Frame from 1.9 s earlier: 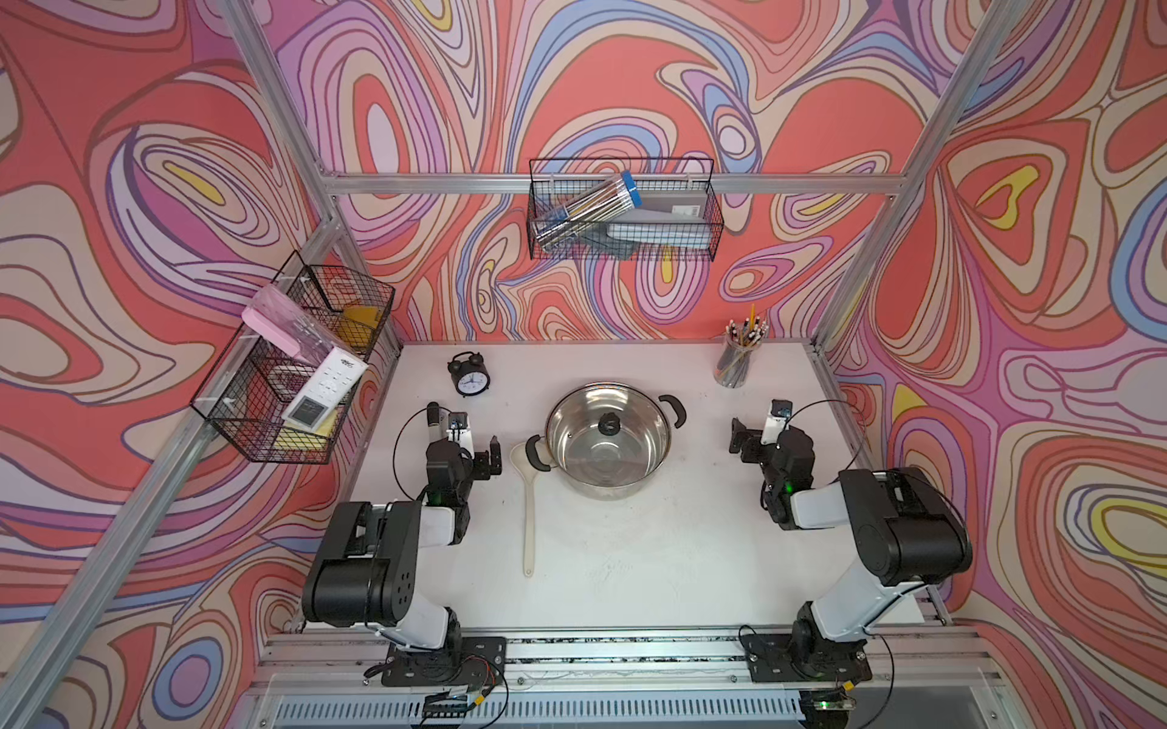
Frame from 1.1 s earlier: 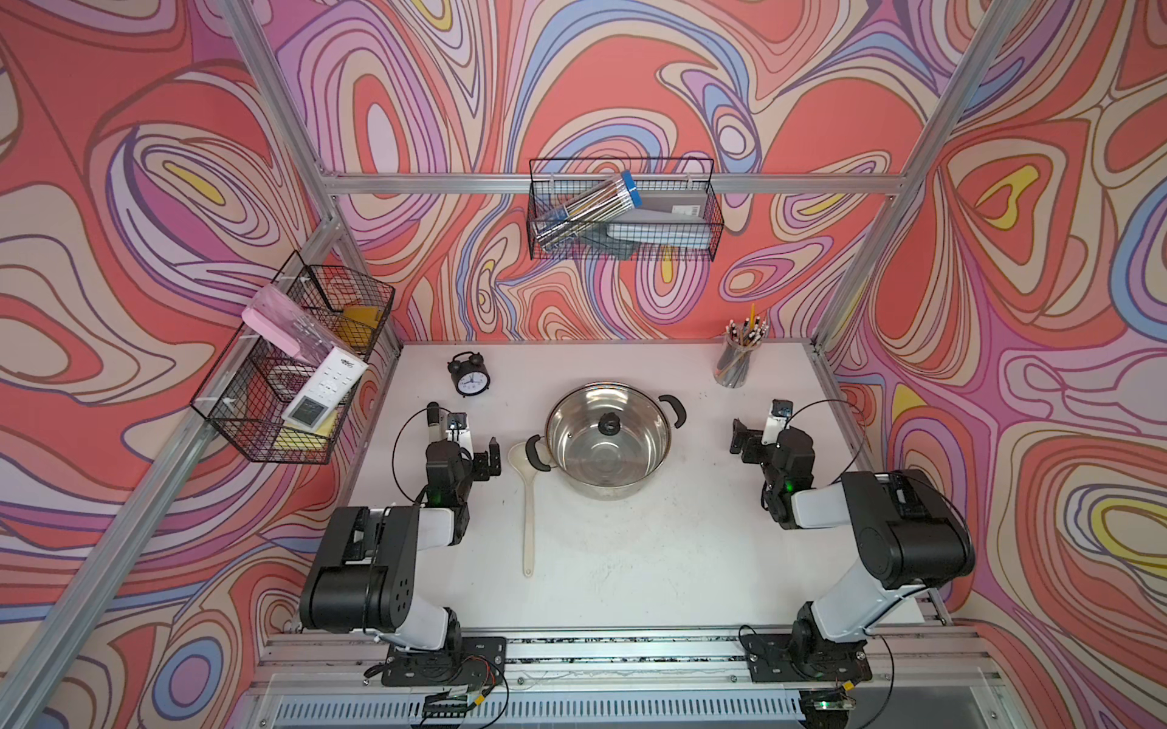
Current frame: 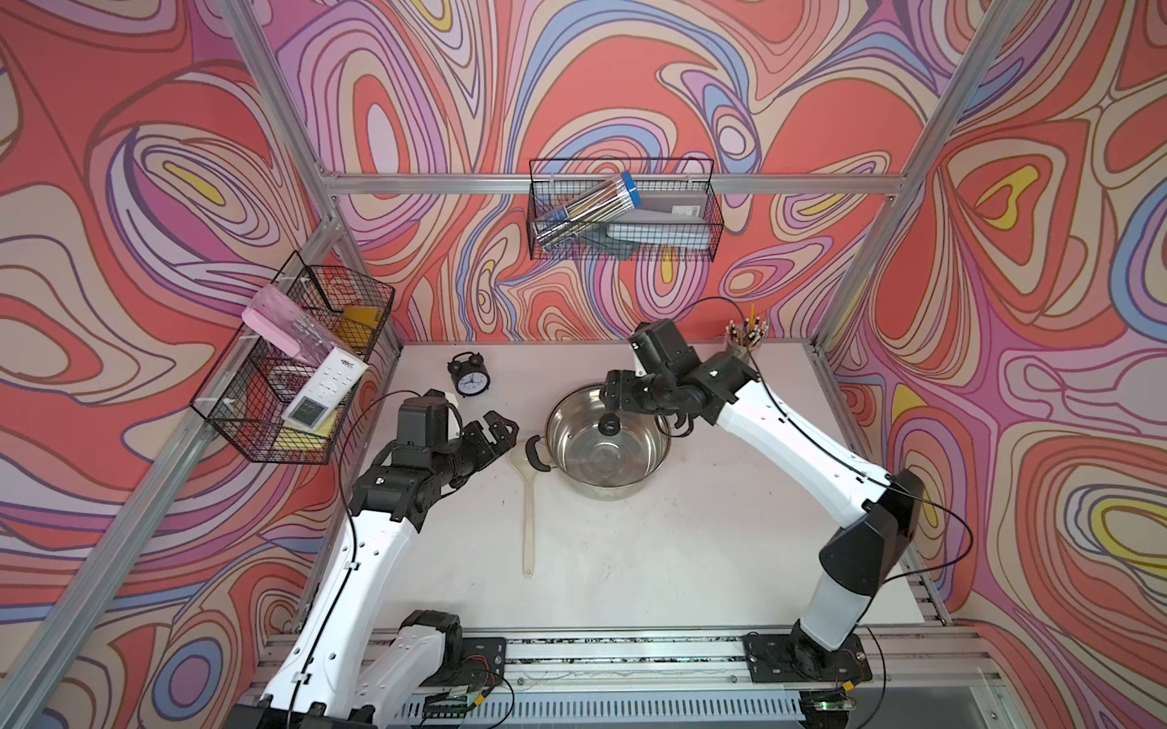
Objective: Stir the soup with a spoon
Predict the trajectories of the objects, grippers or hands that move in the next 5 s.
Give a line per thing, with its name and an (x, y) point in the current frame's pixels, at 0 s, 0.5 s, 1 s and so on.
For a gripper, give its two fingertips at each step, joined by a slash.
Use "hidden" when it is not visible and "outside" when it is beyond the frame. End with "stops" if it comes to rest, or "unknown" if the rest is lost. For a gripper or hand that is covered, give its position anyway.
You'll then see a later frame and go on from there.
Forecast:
glass pot lid with black knob: (607, 432) (607, 432) (607, 432) (605, 430) (625, 385) (795, 428) (764, 463) (760, 467) (756, 471) stops
robot's left gripper: (482, 453)/(516, 425) (497, 467)/(532, 440) (499, 462)/(535, 435) (499, 462)/(536, 435) (496, 456)/(533, 431) (490, 471)/(527, 445) (493, 523)/(528, 494) (500, 533)/(529, 512) (511, 523)/(530, 512) (521, 521)/(534, 513) (533, 515)/(537, 513)
robot's right gripper: (604, 394)/(639, 397) (599, 421)/(624, 420) (596, 428)/(619, 426) (597, 425)/(616, 424) (624, 381)/(643, 380) (790, 412)/(809, 421) (758, 450)/(774, 459) (748, 463)/(764, 472) (743, 445)/(776, 465) (752, 433)/(785, 454) (754, 430)/(788, 452)

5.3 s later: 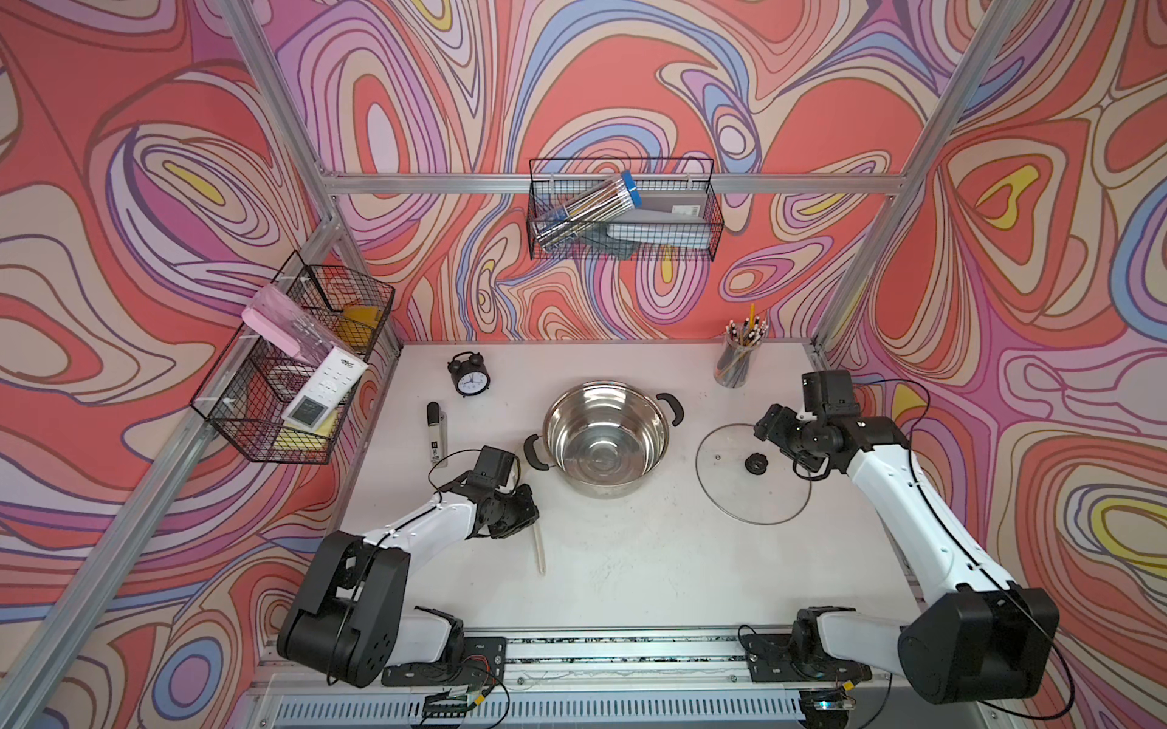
cream long-handled spoon: (529, 508) (507, 490) (512, 421) (517, 351) (519, 341) (522, 346) (535, 356) (593, 387) (651, 417) (627, 423) (597, 438)
robot's left gripper: (535, 515)/(537, 513) (513, 502)/(516, 499) (524, 413)/(525, 411) (540, 356)/(539, 354) (544, 354)/(543, 352) (544, 355)/(543, 353) (547, 370)/(542, 357) (522, 394)/(538, 360) (502, 410)/(552, 400) (501, 436)/(550, 425) (502, 441)/(549, 426)
robot's right gripper: (758, 428)/(791, 449) (704, 417)/(734, 431) (610, 397)/(631, 410) (576, 388)/(586, 397) (562, 380)/(569, 388) (560, 384)/(563, 388) (562, 389)/(564, 391) (616, 385)/(620, 386) (670, 441)/(675, 440) (651, 448)/(655, 446) (604, 452)/(608, 450)

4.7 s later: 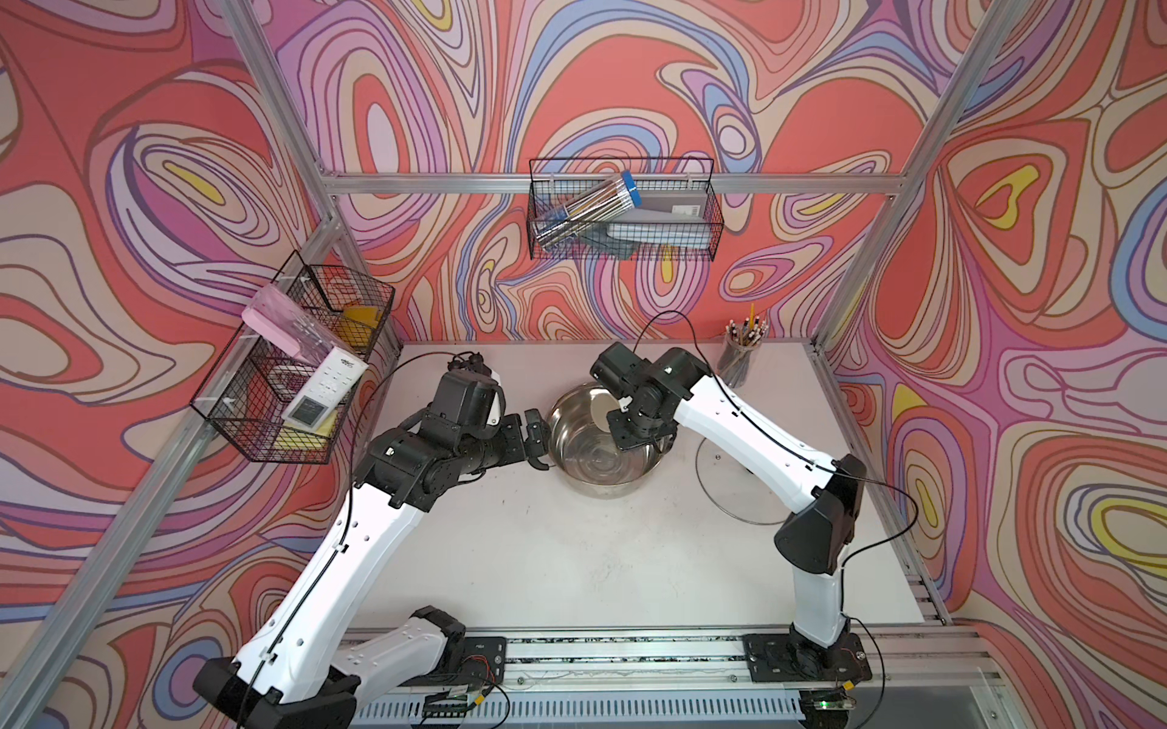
cream long-handled spoon: (616, 421) (583, 450) (613, 462) (628, 452) (600, 436) (607, 459) (636, 449) (627, 425) (591, 426) (619, 452) (632, 439)
robot's left gripper: (501, 442)/(549, 428) (503, 438)/(550, 423) (505, 435)/(552, 419) (507, 435)/(553, 418) (511, 438)/(556, 423) (507, 434)/(552, 423) (528, 418)/(571, 423) (534, 415)/(575, 429) stops
robot's right gripper: (631, 440)/(635, 439) (599, 469)/(603, 467) (637, 494)/(641, 492) (654, 467)/(658, 465) (615, 452)/(619, 450) (621, 485)/(625, 483) (654, 474)/(659, 472) (642, 442)/(646, 441) (610, 450)/(615, 448) (634, 480)/(638, 478) (662, 452)/(666, 450)

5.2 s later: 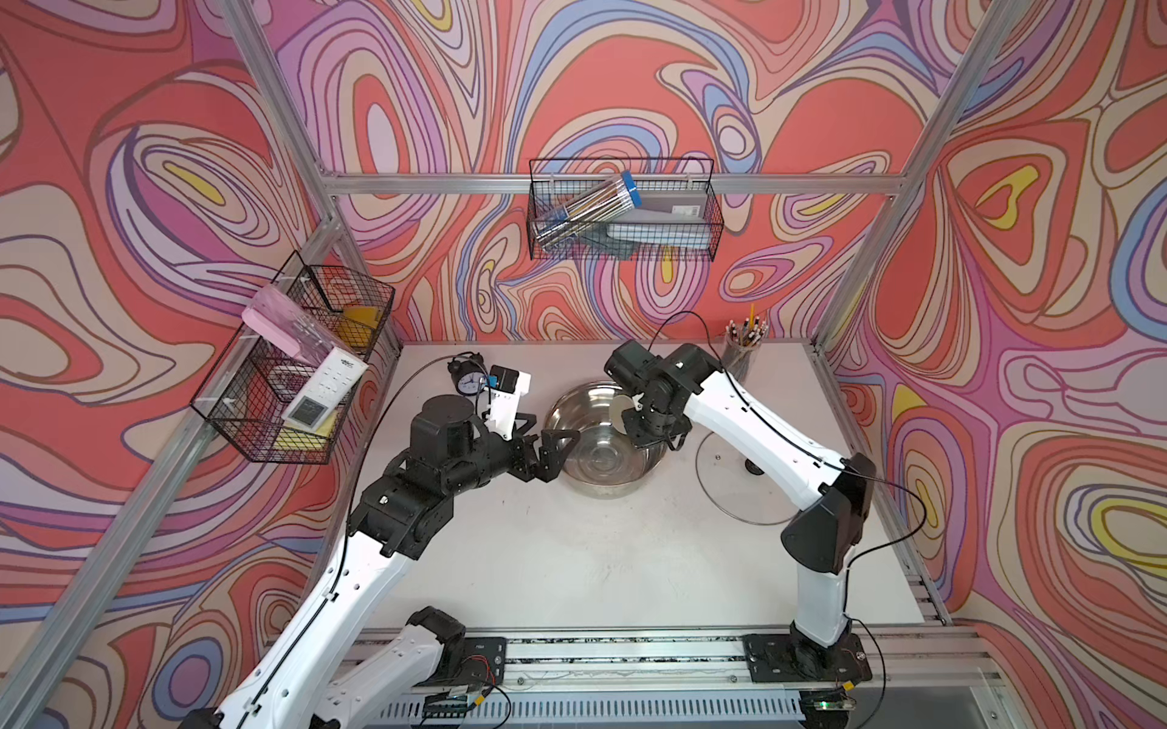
cream long-handled spoon: (633, 423) (618, 443) (613, 456) (637, 437) (610, 423) (592, 448) (614, 442) (636, 426) (600, 425) (616, 457) (616, 434)
robot's right gripper: (648, 439)/(652, 438) (607, 453)/(611, 451) (633, 475)/(638, 473) (660, 454)/(664, 452) (626, 438)/(630, 437) (612, 467)/(616, 466) (649, 480)/(653, 478) (654, 445)/(658, 444) (621, 445)/(625, 443) (641, 474)/(645, 472) (658, 449)/(663, 447)

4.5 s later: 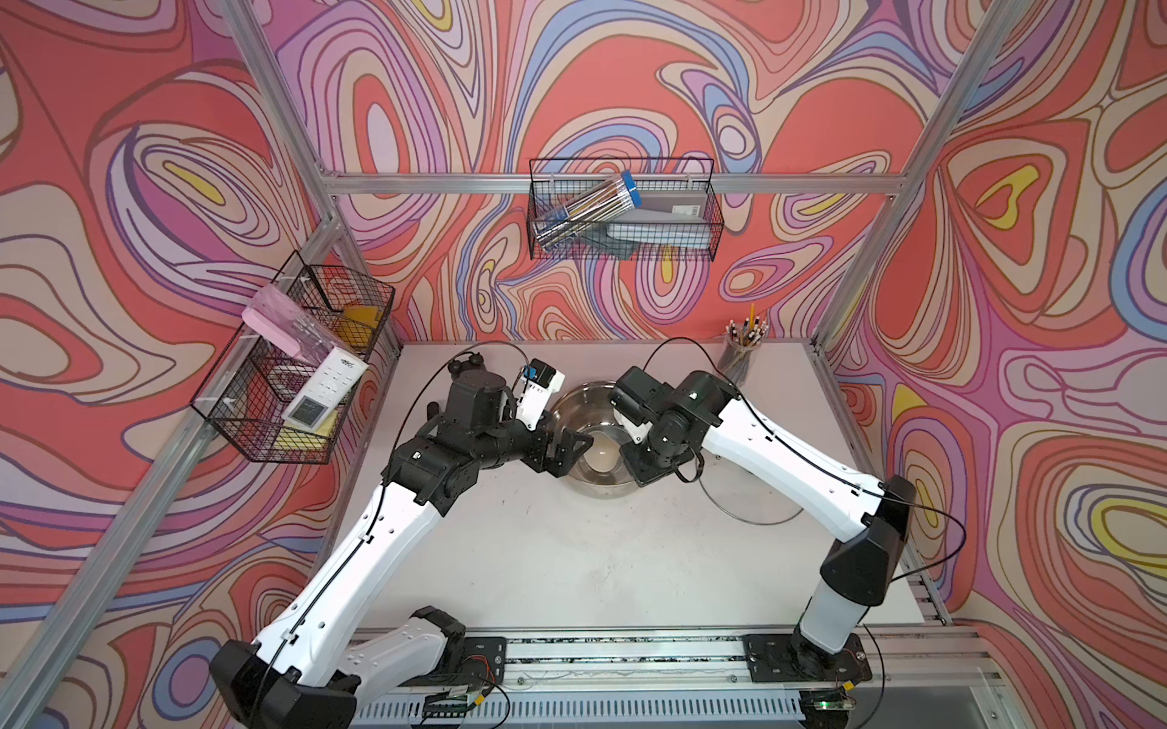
cream long-handled spoon: (616, 457) (616, 434) (604, 427) (599, 449) (619, 454) (617, 426) (620, 437) (625, 457) (606, 441) (595, 434) (619, 453)
robot's right gripper: (641, 474)/(645, 472) (658, 449)/(663, 447) (619, 440)/(623, 438) (616, 474)/(620, 472) (658, 471)/(663, 469) (642, 440)/(646, 438) (610, 458)/(614, 456) (649, 475)/(653, 473) (639, 433)/(643, 432) (605, 456)/(610, 454) (645, 477)/(649, 475)

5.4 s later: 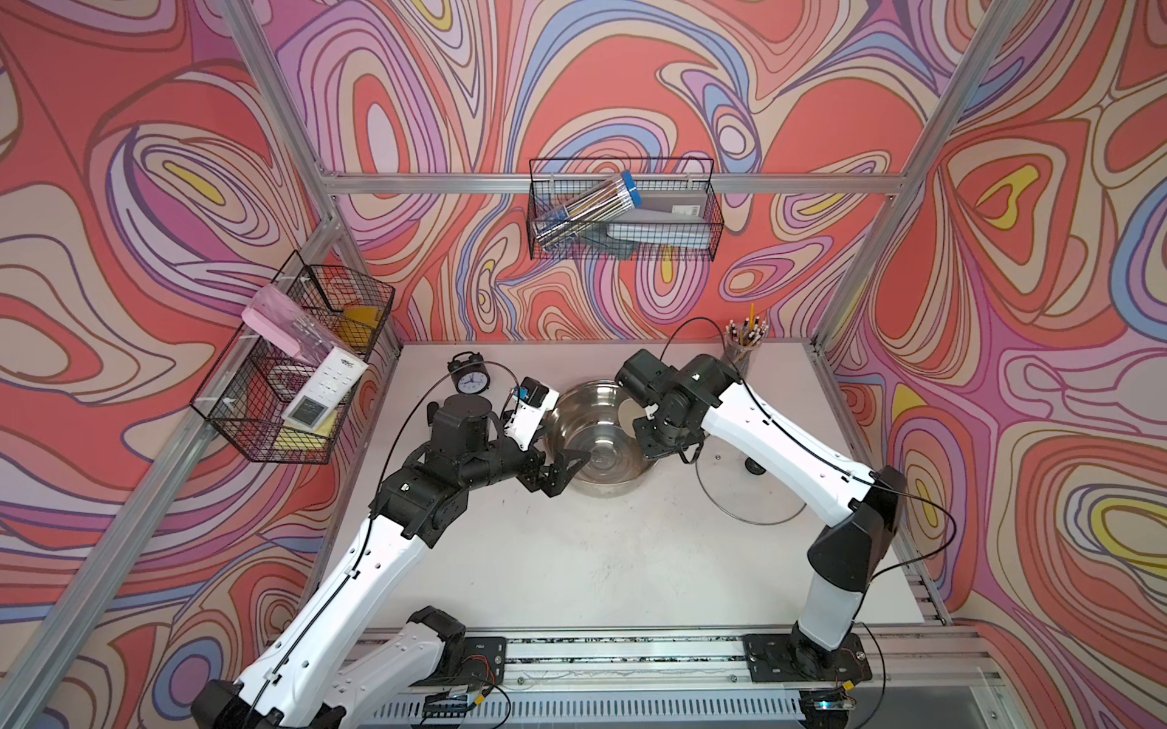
cream long-handled spoon: (642, 428) (602, 423) (609, 455) (638, 448) (620, 423) (587, 439) (618, 459) (634, 425) (624, 439) (613, 454) (640, 430)
robot's right gripper: (658, 447)/(663, 446) (617, 442)/(621, 441) (621, 479)/(625, 478) (655, 470)/(659, 469) (635, 441)/(639, 440) (605, 459)/(610, 457) (640, 480)/(644, 478) (650, 443)/(655, 442) (615, 445)/(619, 444) (635, 474)/(639, 472) (656, 451)/(661, 450)

